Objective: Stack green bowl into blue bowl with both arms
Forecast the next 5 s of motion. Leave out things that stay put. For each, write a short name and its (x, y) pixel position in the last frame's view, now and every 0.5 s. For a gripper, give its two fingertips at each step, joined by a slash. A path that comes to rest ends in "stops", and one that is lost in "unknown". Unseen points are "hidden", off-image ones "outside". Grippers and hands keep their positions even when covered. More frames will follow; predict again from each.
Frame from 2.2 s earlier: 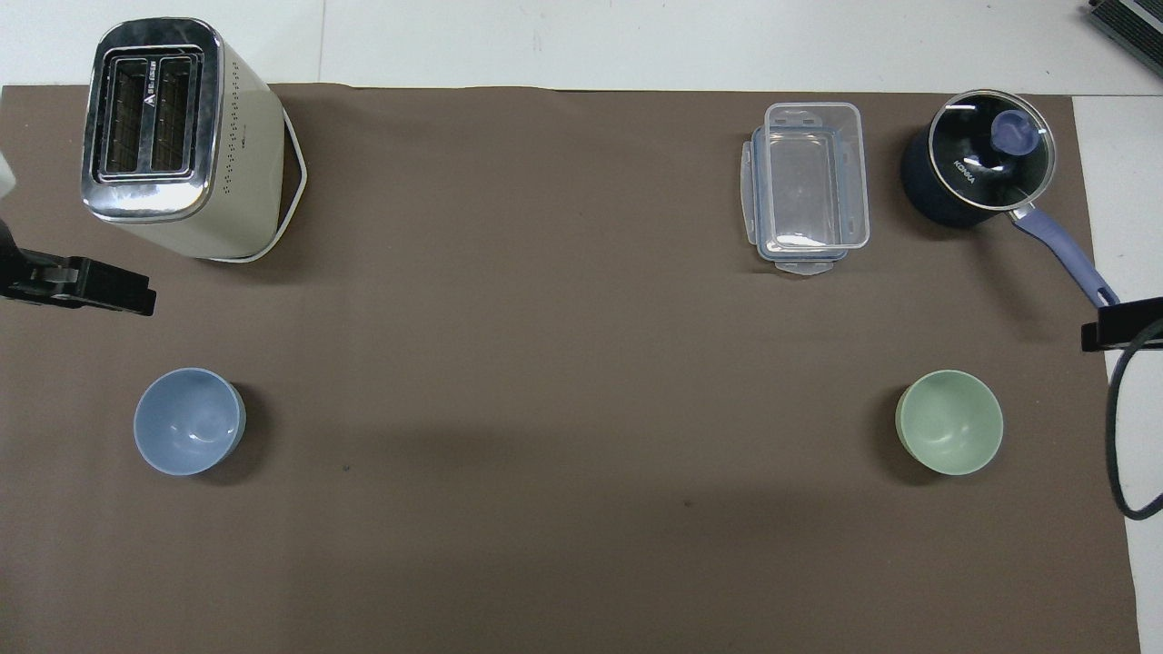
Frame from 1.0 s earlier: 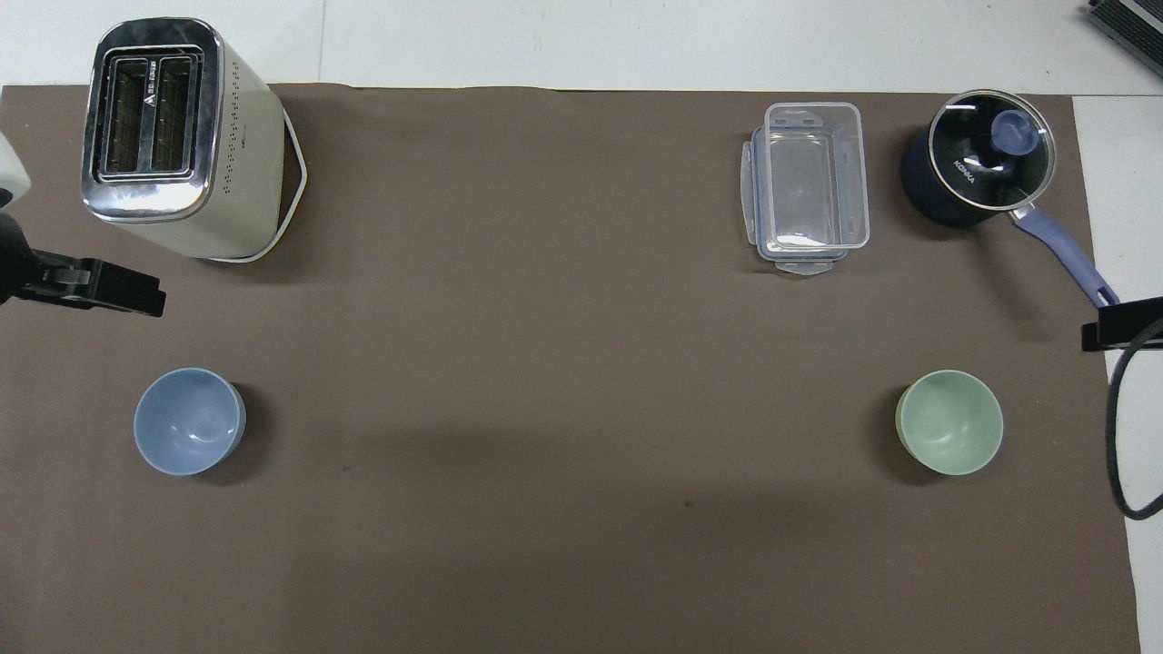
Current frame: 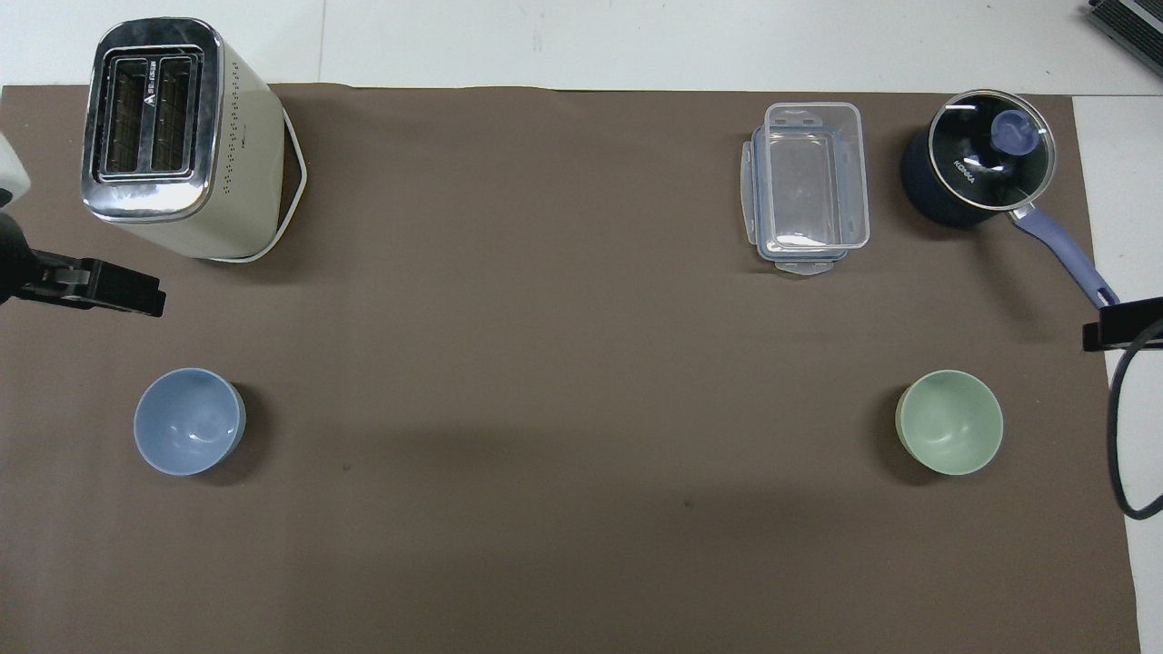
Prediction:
blue bowl: (189, 421) (189, 421) (189, 421) (189, 421) (189, 421) (189, 421) (189, 421) (189, 421) (190, 419) (191, 413) (223, 402)
robot's left gripper: (151, 301)/(48, 291) (152, 301)/(48, 291) (151, 302)/(47, 292) (132, 300)/(31, 295) (112, 324)/(26, 319) (111, 362)/(34, 356) (124, 389)/(57, 384) (154, 390)/(111, 389) (163, 408)/(132, 407) (149, 408)/(147, 408) (174, 390)/(171, 390)
robot's right gripper: outside/(1095, 336) outside/(1096, 336) outside/(1097, 336) outside/(1097, 336) outside/(1095, 338) (1153, 351)/(1050, 341) (1057, 353)/(973, 353) (1033, 371)/(961, 376) (1032, 386)/(966, 393) (1011, 393)/(958, 400) (984, 392)/(980, 393)

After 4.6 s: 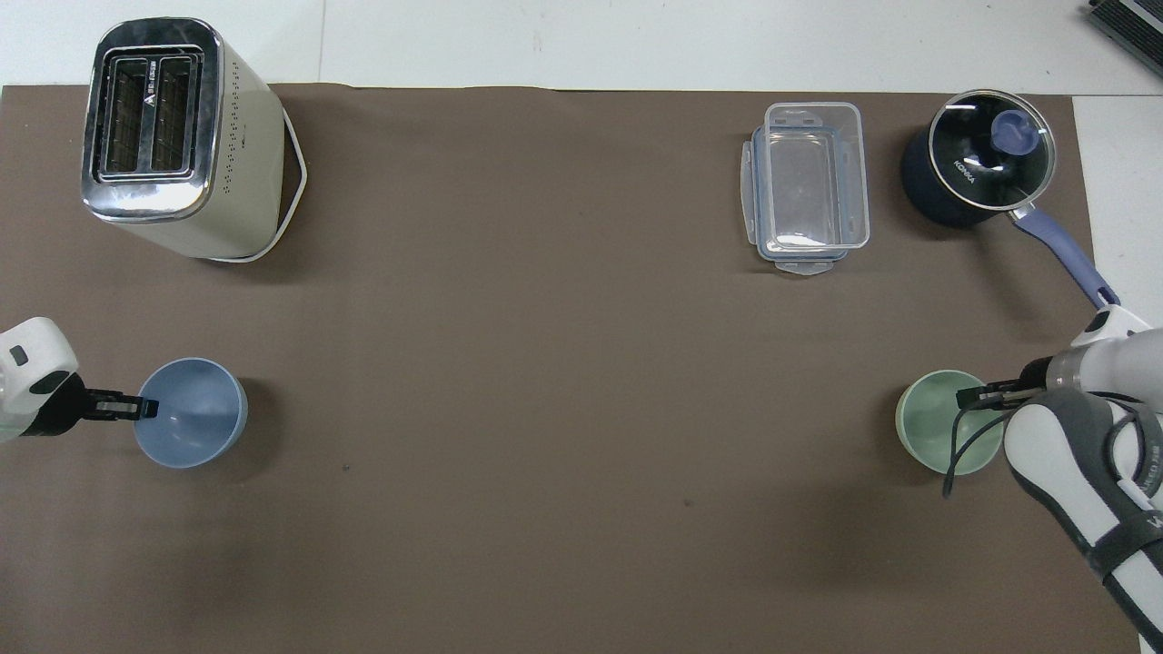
blue bowl: (191, 412) (232, 399) (326, 403) (452, 415) (504, 416) (521, 415) (523, 416) (523, 416) (523, 416) (523, 416) hidden
green bowl: (950, 421) (956, 395) (988, 365) (1017, 363) (1025, 369) (1005, 370) (943, 365) (837, 370) (686, 385) (577, 398) (526, 409)
robot's left gripper: (149, 406)/(146, 406) (184, 387)/(181, 386) (284, 388)/(280, 388) (415, 406)/(412, 406) (471, 406)/(468, 406) (477, 408)/(474, 408) (496, 402)/(468, 402) (476, 360)/(407, 356) (316, 308)/(234, 293) (155, 267)/(53, 248) (116, 289)/(12, 272)
robot's right gripper: (1002, 394)/(962, 399) (992, 387)/(988, 388) (1038, 350)/(1034, 350) (1070, 352)/(1066, 352) (1080, 361)/(1076, 362) (1063, 361)/(1059, 362) (1006, 357)/(1002, 358) (886, 365)/(882, 365) (745, 387)/(741, 387) (616, 405)/(612, 404) (585, 414)/(581, 413)

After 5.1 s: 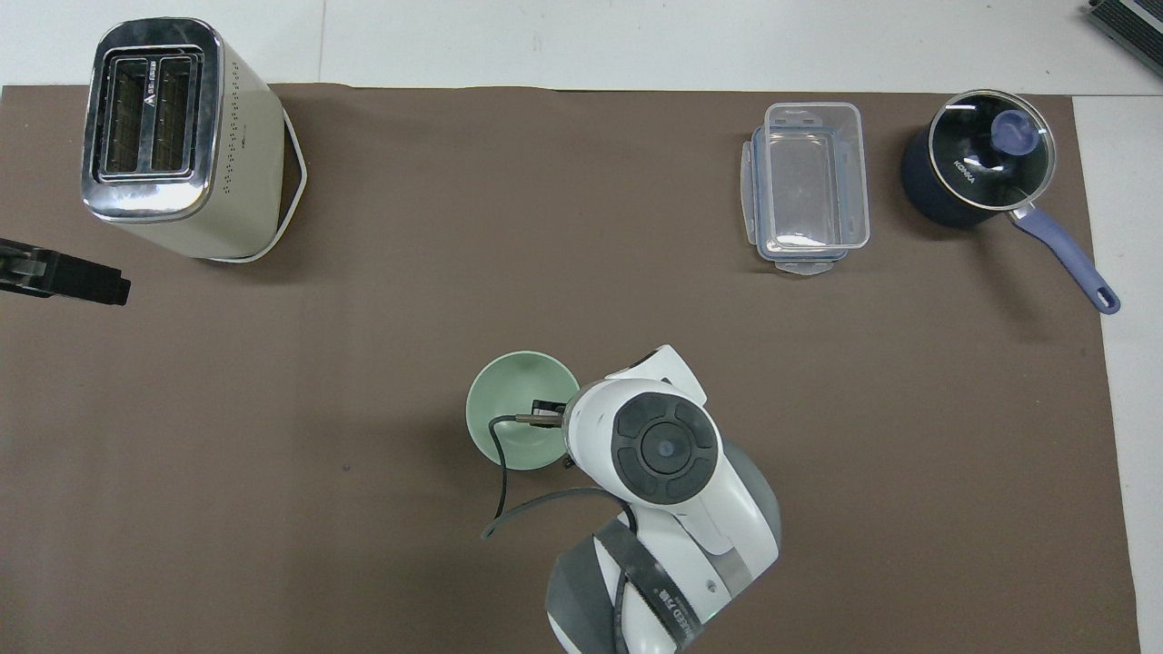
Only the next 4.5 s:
robot's right gripper: (578, 417)/(574, 416) (567, 421)/(564, 421) (567, 420)/(564, 420) (569, 418)/(565, 418) (574, 421)/(562, 420) (621, 391)/(557, 380) (772, 338)/(693, 330) (935, 315)/(849, 302) (1042, 331)/(954, 314) (1138, 316)/(1038, 300)

